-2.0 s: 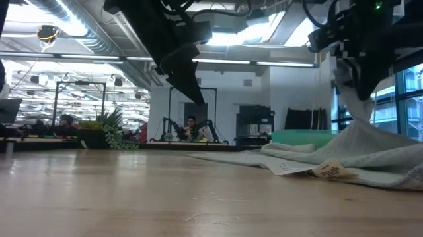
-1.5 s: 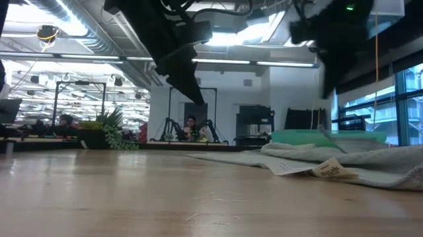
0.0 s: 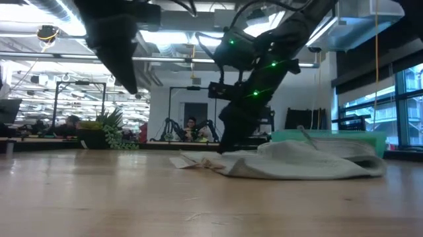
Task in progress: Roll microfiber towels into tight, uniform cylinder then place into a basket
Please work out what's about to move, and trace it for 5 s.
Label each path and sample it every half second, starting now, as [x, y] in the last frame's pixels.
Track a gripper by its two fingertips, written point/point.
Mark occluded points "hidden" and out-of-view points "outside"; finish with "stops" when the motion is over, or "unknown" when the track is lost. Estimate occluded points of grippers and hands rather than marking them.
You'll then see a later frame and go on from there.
robot's left gripper: [134, 92]/[135, 92] [143, 89]/[145, 89] [167, 78]/[169, 77] [167, 78]/[168, 76] [167, 78]/[169, 76] [167, 78]/[169, 77] [198, 96]/[197, 96] [217, 126]/[213, 126] [220, 126]/[215, 126] [233, 157]/[229, 159] [241, 156]/[234, 159]
robot's right gripper: [220, 152]/[222, 149] [243, 115]/[244, 114] [298, 100]/[298, 102] [303, 125]/[305, 124] [305, 139]/[305, 137] [302, 135]/[302, 134] [310, 127]/[310, 127] [317, 119]/[317, 119] stops

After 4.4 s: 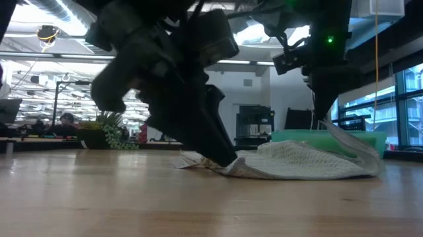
white microfiber towel: [295, 159] [295, 159] [293, 158] [289, 155] [255, 116] [224, 93] [213, 89] [209, 90] [211, 95] [209, 103] [207, 126]
robot's left gripper: [231, 156]/[226, 158] [238, 157]/[231, 159] [241, 172]/[234, 175] [230, 169]/[230, 169] [201, 69]/[201, 69] [174, 23]/[174, 23] [166, 6]/[166, 6] [178, 10]/[178, 10] [168, 27]/[168, 27] [149, 34]/[149, 34] [108, 70]/[108, 70]
robot's right gripper: [320, 118]/[320, 118] [320, 118]/[320, 118] [320, 118]/[320, 118] [317, 114]/[317, 114] [295, 62]/[295, 62] [268, 28]/[268, 28] [262, 16]/[262, 16] [257, 16]/[258, 16] [265, 26]/[265, 26] [284, 53]/[284, 53] [307, 101]/[307, 101]

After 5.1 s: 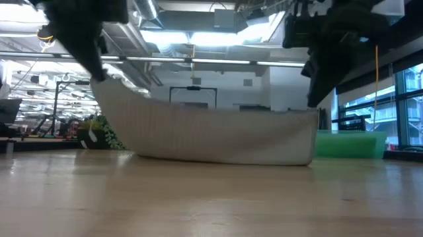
white microfiber towel: [206, 132] [195, 133] [192, 141] [196, 144] [199, 148] [201, 151] [200, 152] [195, 153] [186, 155] [185, 155] [177, 155]
robot's left gripper: [103, 79]/[103, 79] [116, 96]/[116, 96] [130, 109]/[130, 109] [149, 111]/[149, 111] [155, 123]/[155, 123] [155, 121]/[157, 123] [164, 135]/[165, 136] [143, 156]/[143, 157] [140, 155]/[138, 155] [126, 135]/[126, 137] [110, 155]/[110, 157]
robot's right gripper: [311, 106]/[311, 106] [286, 112]/[286, 112] [267, 122]/[267, 122] [264, 130]/[264, 130] [266, 129]/[266, 129] [260, 130]/[264, 128] [256, 132]/[258, 134] [264, 151]/[267, 152] [256, 154]/[259, 152] [236, 137]/[237, 138] [235, 159]/[237, 158]

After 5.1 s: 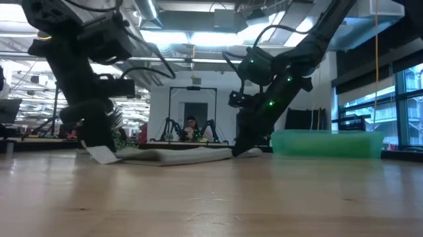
robot's left gripper: [111, 156]/[110, 158] [129, 140]/[128, 141] [123, 149]/[123, 152] [130, 157]/[128, 159] [135, 121]/[134, 122] [137, 119]/[135, 120] [134, 119]/[133, 119] [119, 130]/[113, 131] [108, 154]/[99, 157] [104, 159]/[95, 162] [103, 166]/[102, 167]
robot's right gripper: [235, 158]/[238, 157] [239, 147]/[242, 144] [222, 147]/[222, 146] [226, 155]/[227, 152] [251, 155]/[241, 150] [245, 157]/[234, 152] [237, 169]/[236, 169] [234, 166]/[233, 166] [231, 164]/[231, 164] stops

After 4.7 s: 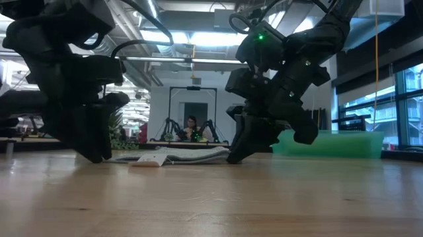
white microfiber towel: [170, 156] [174, 151] [178, 145] [184, 141] [193, 141] [197, 143] [198, 145] [196, 149] [197, 150] [199, 152] [197, 154]
robot's left gripper: [105, 164]/[96, 168] [110, 158]/[110, 158] [125, 134]/[125, 134] [143, 121]/[143, 121] [157, 119]/[157, 119] [160, 133]/[160, 133] [159, 135]/[159, 135] [163, 131]/[164, 133] [174, 147]/[174, 149] [170, 161]/[170, 162] [161, 168]/[159, 169]
robot's right gripper: [231, 164]/[230, 164] [231, 159]/[230, 159] [227, 147]/[227, 147] [221, 130]/[221, 130] [229, 131]/[229, 131] [229, 131]/[229, 131] [228, 129]/[229, 128] [228, 128]/[230, 125] [233, 144]/[233, 143] [238, 155]/[236, 153] [253, 161]/[247, 162]

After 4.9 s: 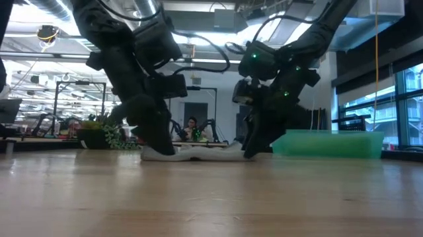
white microfiber towel: [198, 153] [192, 157] [185, 158] [183, 158] [183, 158] [183, 158] [182, 158] [180, 157] stops
robot's left gripper: [164, 166]/[162, 167] [140, 175]/[136, 175] [129, 136]/[124, 136] [116, 133]/[111, 133] [112, 134]/[104, 134] [108, 133]/[99, 133] [109, 133]/[100, 133] [109, 133]/[100, 133] [110, 133]/[101, 133] [121, 132]/[111, 134] [119, 158]/[108, 163]
robot's right gripper: [249, 161]/[245, 161] [272, 162]/[261, 167] [267, 147]/[256, 152] [263, 146]/[251, 147] [262, 148]/[247, 148] [255, 172]/[241, 165] [253, 177]/[243, 172] [246, 169]/[245, 169] [233, 148]/[233, 148] stops

